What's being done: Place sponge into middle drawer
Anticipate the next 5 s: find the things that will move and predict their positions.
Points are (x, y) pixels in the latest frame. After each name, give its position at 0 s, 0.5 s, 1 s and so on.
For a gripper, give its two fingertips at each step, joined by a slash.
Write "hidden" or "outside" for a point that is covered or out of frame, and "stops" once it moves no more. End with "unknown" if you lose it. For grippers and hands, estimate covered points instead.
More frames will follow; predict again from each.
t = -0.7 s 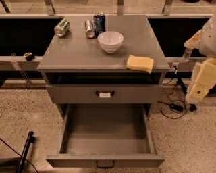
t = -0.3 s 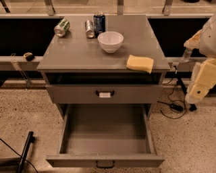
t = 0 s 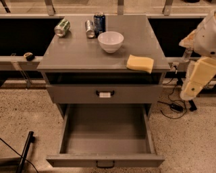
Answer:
yellow sponge: (140, 64) (140, 64) (140, 64) (140, 64) (140, 64) (140, 64) (138, 65) (136, 67) (137, 67) (139, 68) (137, 77)
robot gripper: (185, 97)/(181, 44) (172, 81)/(169, 36) (159, 70)/(158, 32) (152, 73)/(152, 42) (147, 76)/(147, 51) (144, 78)/(144, 57) (143, 76)/(142, 61) (143, 75)/(142, 63) (144, 75)/(143, 63) (147, 77)/(145, 63) (144, 86)/(143, 72)

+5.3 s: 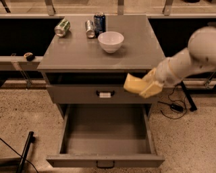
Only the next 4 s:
yellow sponge: (136, 85) (133, 101) (131, 106) (127, 111) (126, 113) (126, 115) (126, 120) (121, 124) (116, 128)
robot gripper: (142, 95)/(141, 81) (138, 110)/(138, 97) (136, 115)/(136, 102) (130, 120)/(132, 107) (129, 123)/(131, 110) (128, 124)/(131, 112) (127, 129)/(131, 117) (123, 132)/(126, 121) (118, 136)/(122, 125)

